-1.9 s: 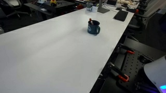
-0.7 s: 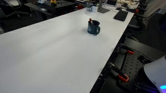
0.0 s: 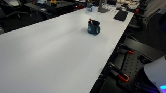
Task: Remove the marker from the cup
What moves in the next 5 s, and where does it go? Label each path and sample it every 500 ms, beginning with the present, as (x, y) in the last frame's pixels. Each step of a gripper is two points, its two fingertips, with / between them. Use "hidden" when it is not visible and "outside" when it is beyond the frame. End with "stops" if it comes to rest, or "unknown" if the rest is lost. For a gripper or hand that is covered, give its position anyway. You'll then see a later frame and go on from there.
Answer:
gripper: (96, 6)/(86, 7) (96, 7)/(86, 8) (90, 10)/(80, 12) (89, 10)/(79, 11) (92, 12)/(82, 14) (95, 14)/(86, 16) (95, 15)/(86, 17) (94, 18)/(85, 20) (94, 18)/(85, 20) (94, 18)/(86, 20) (94, 19)/(87, 21)

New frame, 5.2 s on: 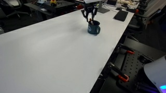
marker with orange cap: (93, 25) (94, 25) (94, 25) (94, 25) (95, 25) (95, 25) (95, 25) (95, 25) (95, 25) (95, 25) (97, 24)
dark teal mug: (94, 27) (95, 27) (95, 27) (95, 27) (95, 27) (95, 27) (95, 27) (95, 27) (96, 27) (96, 27) (98, 26)
gripper: (93, 20)/(88, 21) (90, 21)/(90, 21) (92, 20)/(88, 21) (97, 16)/(88, 18) (99, 17)/(90, 20) (98, 19)/(91, 21) (95, 21)/(94, 21) (96, 20)/(93, 21) (98, 19)/(90, 21) (97, 20)/(90, 22) (95, 22)/(92, 23)

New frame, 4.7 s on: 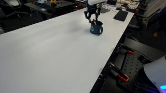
gripper: (97, 20)/(90, 23) (94, 22)/(93, 22) (95, 21)/(92, 22) (99, 17)/(91, 20) (101, 17)/(93, 20) (103, 15)/(94, 18) (104, 15)/(96, 19) (103, 17)/(95, 21) (100, 19)/(92, 22) (99, 19)/(91, 22) (95, 20)/(88, 23)

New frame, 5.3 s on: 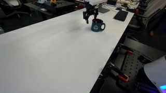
marker with orange cap: (97, 24) (97, 24) (97, 24) (97, 24) (98, 24) (99, 24) (99, 23) (99, 23) (98, 23) (95, 21) (91, 17)
gripper: (95, 20)/(88, 23) (96, 18)/(89, 21) (99, 16)/(93, 19) (101, 18)/(94, 22) (100, 20)/(95, 22) (99, 20)/(95, 22) (98, 21)/(96, 22) (98, 20)/(96, 21) (97, 20)/(95, 21) (94, 17)/(91, 18) (90, 12)/(88, 12)

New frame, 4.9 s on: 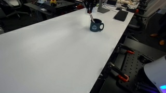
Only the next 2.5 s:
marker with orange cap: (92, 17) (89, 14) (86, 11) (83, 9) (84, 13) (85, 18)
gripper: (91, 13)/(89, 13) (87, 4)/(85, 4) outside (85, 3)/(82, 3) (86, 9)/(84, 9) (86, 13)/(84, 13)

